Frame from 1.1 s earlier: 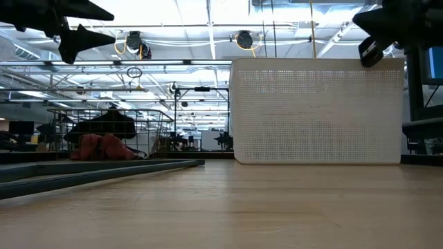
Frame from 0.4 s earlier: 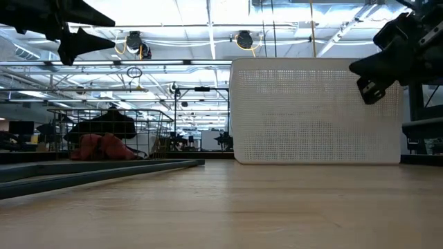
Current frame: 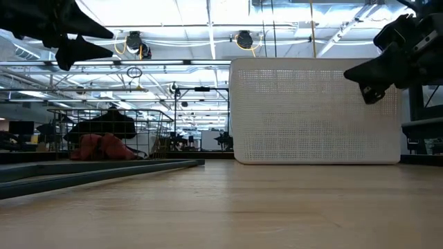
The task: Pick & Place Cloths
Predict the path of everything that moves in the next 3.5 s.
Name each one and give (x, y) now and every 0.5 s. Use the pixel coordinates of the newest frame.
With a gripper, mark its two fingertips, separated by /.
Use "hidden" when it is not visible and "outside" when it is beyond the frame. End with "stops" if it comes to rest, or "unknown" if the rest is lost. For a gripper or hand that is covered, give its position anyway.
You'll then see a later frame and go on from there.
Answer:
robot's right gripper: (342, 105)/(342, 105) (349, 118)/(349, 118) stops

